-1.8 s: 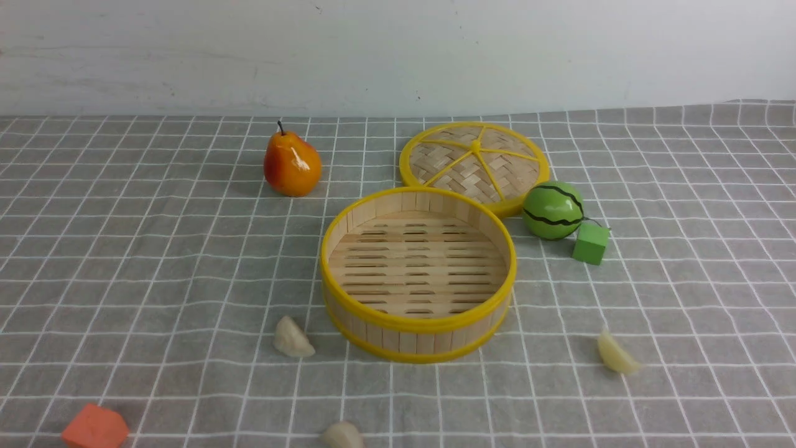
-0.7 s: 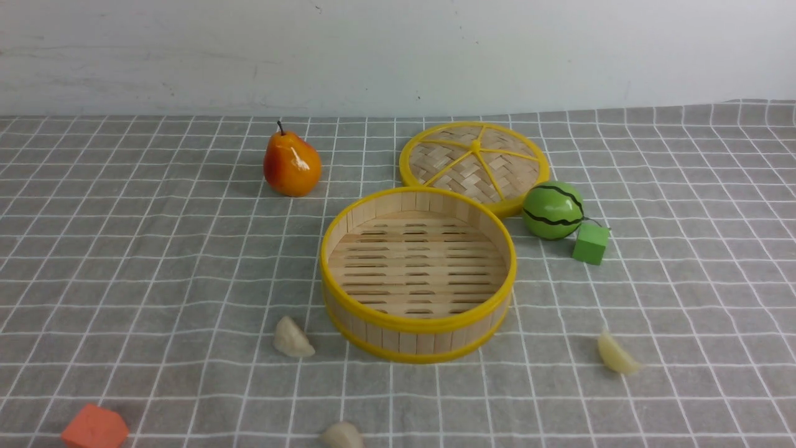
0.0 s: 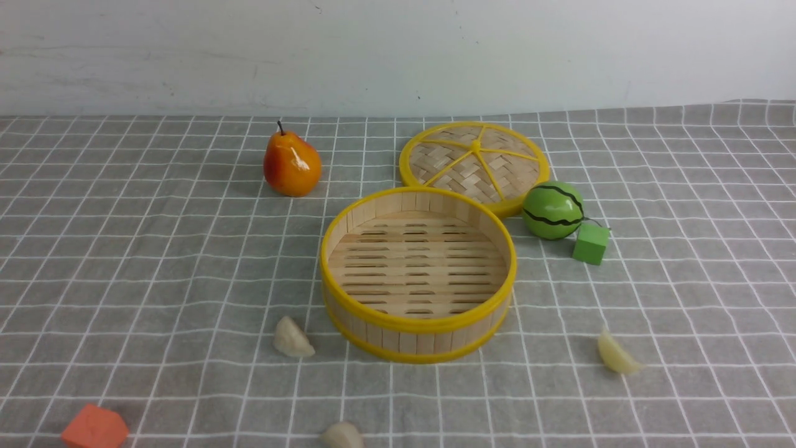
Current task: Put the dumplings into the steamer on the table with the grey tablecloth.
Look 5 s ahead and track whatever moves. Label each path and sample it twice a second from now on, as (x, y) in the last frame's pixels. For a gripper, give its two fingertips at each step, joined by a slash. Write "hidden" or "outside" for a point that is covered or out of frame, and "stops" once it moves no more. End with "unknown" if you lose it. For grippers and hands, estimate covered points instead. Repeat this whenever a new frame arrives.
white dumpling: (292, 339) (292, 339) (292, 339) (292, 339) (292, 339) (292, 339) (274, 348) (347, 242) (377, 264) stops
robot's left gripper: outside outside (37, 426)/(44, 422) (88, 411)/(88, 411) (232, 348)/(282, 345) (258, 338)/(309, 330) (269, 343)/(289, 340) (329, 208)/(351, 209) (374, 254)/(392, 257) (328, 197)/(381, 206) (246, 261)/(315, 267)
robot's right gripper: outside outside outside (728, 378)/(729, 378) (700, 426)/(700, 426) (703, 427)/(704, 426) (703, 429)/(705, 427) (698, 414)/(699, 412) (695, 429)/(697, 426) (694, 428)/(696, 425) (685, 430)/(688, 426)

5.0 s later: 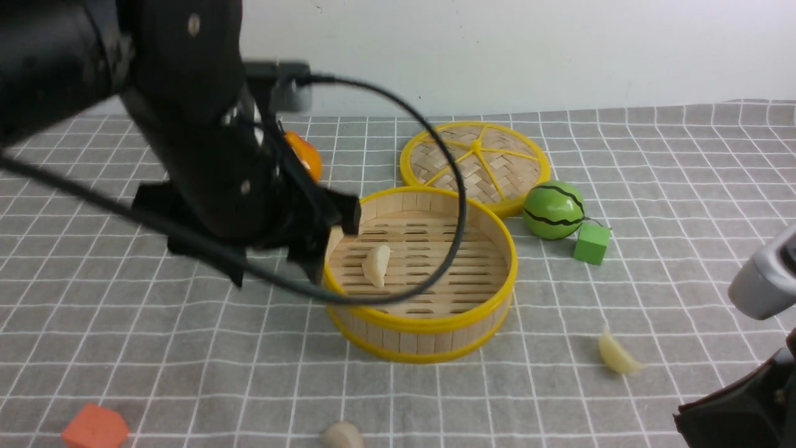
white dumpling: (343, 437) (338, 438) (333, 439) (328, 441) (359, 356) (391, 271) (408, 281) stops
pale yellow dumpling: (617, 353) (617, 353) (617, 353) (617, 353) (617, 353) (617, 353) (617, 353) (617, 353) (617, 361) (541, 273) (483, 234)
robot's left gripper: (246, 261)/(315, 267) (306, 398)/(366, 401) outside (324, 447)/outside (318, 429)/(341, 430) (388, 262)/(410, 264) (400, 289)/(423, 293) (369, 159)/(427, 166) (247, 88)/(254, 89) outside outside
robot's right gripper: (685, 430)/(688, 426) (683, 430)/(687, 426) (682, 431)/(687, 426) (683, 432)/(687, 427) (683, 435)/(689, 429) (685, 431)/(691, 424) (710, 421)/(718, 416) (623, 346)/(669, 326) (583, 360)/(613, 345) (576, 304)/(596, 294) (452, 236)/(471, 229)

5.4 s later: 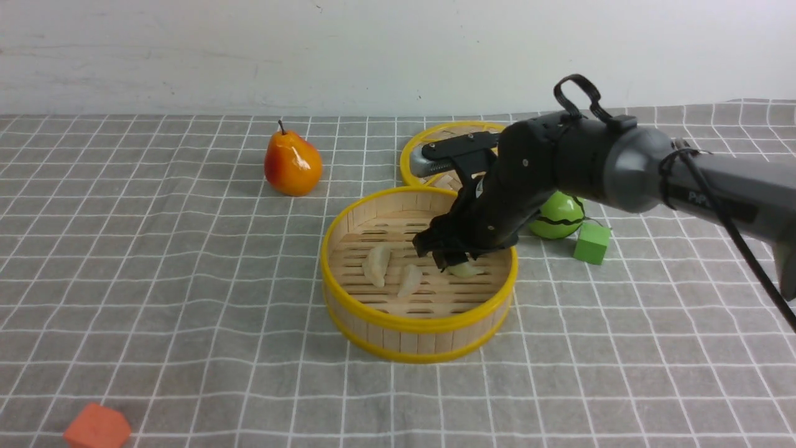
robot's left gripper: outside (9, 433)/(9, 433) (32, 440)/(33, 441) (31, 440)/(34, 441) (31, 439)/(35, 441) (30, 438)/(35, 441) (29, 438)/(36, 441) (28, 438)/(37, 442) (28, 439)/(39, 444) outside outside
robot's right gripper: (438, 259)/(469, 250) (520, 166)/(530, 163) (749, 194)/(749, 194) outside outside outside outside stops

